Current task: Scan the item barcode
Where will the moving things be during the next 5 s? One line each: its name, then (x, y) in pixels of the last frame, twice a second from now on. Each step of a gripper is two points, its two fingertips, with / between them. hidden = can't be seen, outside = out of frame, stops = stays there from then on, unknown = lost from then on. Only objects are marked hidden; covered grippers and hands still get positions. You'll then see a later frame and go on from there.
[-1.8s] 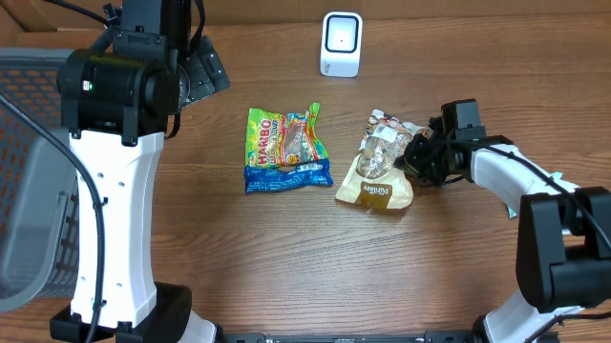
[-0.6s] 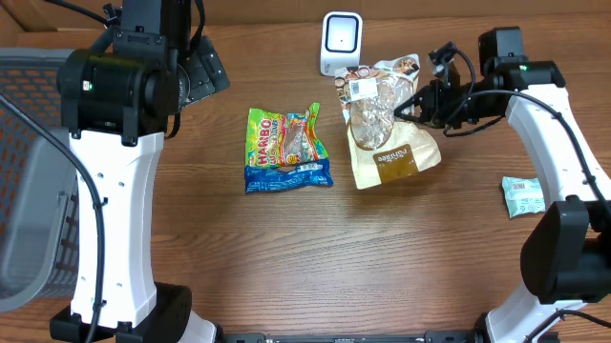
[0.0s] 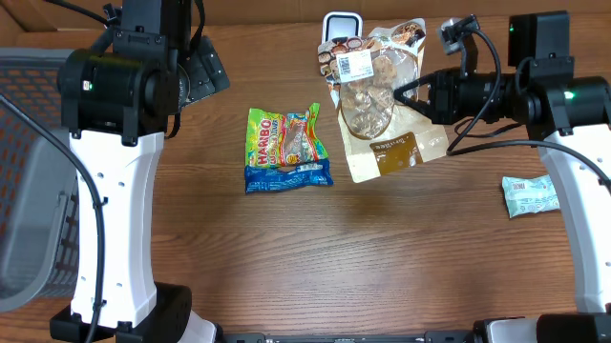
beige and brown pouch with clear window: (382, 100) (382, 95) (384, 95) (401, 68) (400, 26) (389, 12) (386, 17) (383, 23) (375, 28) (366, 31) (360, 62)
robot's left gripper: (146, 97)/(205, 68) (151, 97)/(208, 69) (149, 95)/(205, 76) (154, 99)/(207, 95) (160, 95)/(211, 93) stops
robot's right gripper: (396, 95)/(396, 95) (396, 90)/(396, 90) (398, 89)/(398, 89) (407, 73)/(407, 73) outside (380, 3)/(380, 3) (375, 19)/(375, 19) (380, 24)/(380, 24) (373, 26)/(373, 26) (369, 13)/(369, 13) (335, 60)/(335, 60)

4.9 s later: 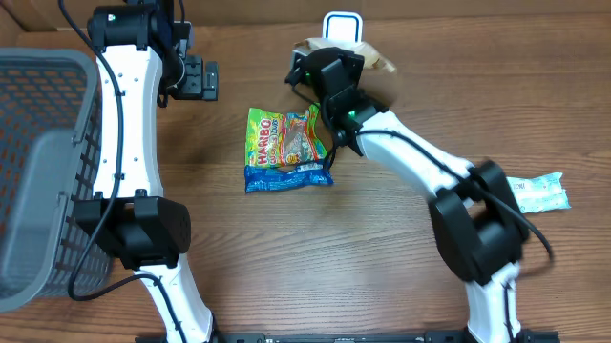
beige and brown pouch with clear window: (347, 55) (415, 91) (483, 128) (504, 145) stops
blue Oreo packet: (288, 176) (288, 176) (288, 176) (288, 176) (288, 176) (288, 176) (289, 178) (312, 177) (348, 172) (348, 172) (350, 163)
robot's right gripper: (343, 57)/(343, 57) (415, 76)/(415, 76) (525, 121)/(525, 121) (514, 132)/(528, 149) (477, 84)/(496, 96) (328, 136)/(330, 137) (294, 174)/(294, 174) (337, 180)/(337, 180) (378, 118)/(396, 125) (375, 160)/(386, 165) (379, 133)/(390, 135)

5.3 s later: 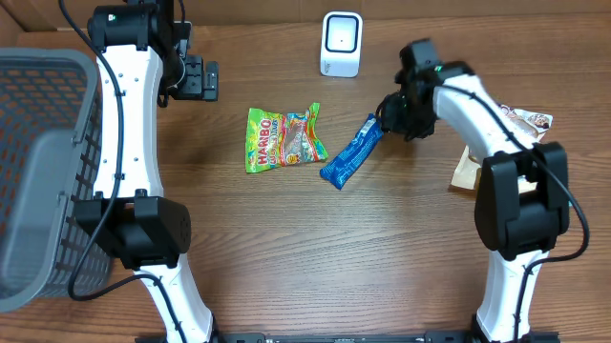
blue Oreo packet: (353, 152) (353, 152) (358, 153) (370, 147) (385, 137) (382, 137) (382, 132) (390, 123) (395, 122) (390, 157) (386, 185)
robot's right gripper: (380, 128)/(401, 132) (342, 156)/(366, 167) (347, 170)/(369, 178) (380, 165)/(405, 159) (391, 124)/(419, 120) (384, 157)/(404, 153) (386, 155)/(387, 155) (379, 145)/(379, 145) (390, 147)/(390, 146) (380, 189)/(411, 186) (383, 180)/(407, 179)

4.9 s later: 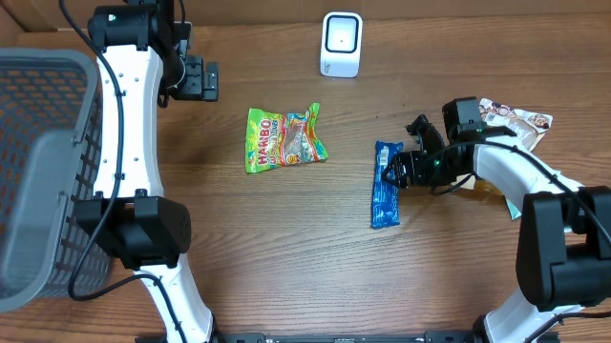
blue Oreo packet: (386, 185) (386, 186) (387, 185) (388, 182) (388, 182) (386, 179) (383, 175) (375, 148) (373, 130) (382, 125) (399, 131)
robot's right gripper: (383, 179)/(410, 177) (386, 179)/(396, 180) (390, 157)/(395, 158) (392, 154)/(405, 152) (386, 177)/(403, 173) (382, 179)/(394, 176) (383, 175)/(383, 174) (374, 143)/(374, 143) (371, 121)/(372, 121) (387, 125)/(388, 124) (405, 131)/(406, 131)

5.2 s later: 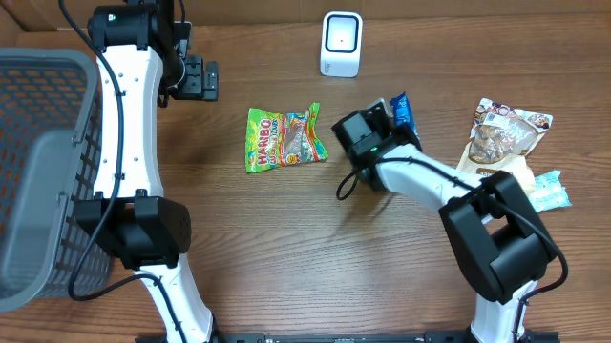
blue Oreo packet: (406, 133) (397, 149) (397, 149) (397, 149) (398, 145) (404, 134) (399, 129) (377, 150) (370, 158) stops
robot's right gripper: (410, 139)/(412, 138) (345, 167)/(369, 149) (403, 112)/(434, 105) (396, 133)/(412, 130) (399, 135)/(399, 135) (410, 122)/(410, 122) (396, 125)/(396, 125) (377, 148)/(377, 148) (331, 175)/(359, 157) (369, 116)/(394, 111) (364, 146)/(380, 143)

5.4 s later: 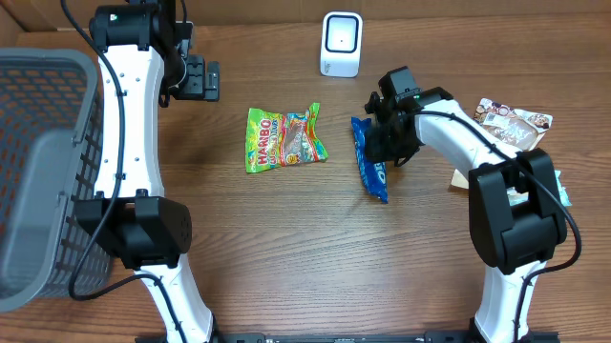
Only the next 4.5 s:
blue Oreo packet: (369, 159) (367, 162) (356, 84) (350, 57) (346, 48) (343, 38) (359, 34) (347, 46) (342, 36) (336, 33)
robot's right gripper: (367, 158)/(380, 155) (370, 160)/(371, 159) (347, 86)/(347, 86) (362, 40)/(362, 40) (348, 37)/(347, 37) (345, 33)/(345, 33) (354, 32)/(354, 32) (344, 45)/(344, 45) (341, 33)/(341, 33) (340, 23)/(340, 23)

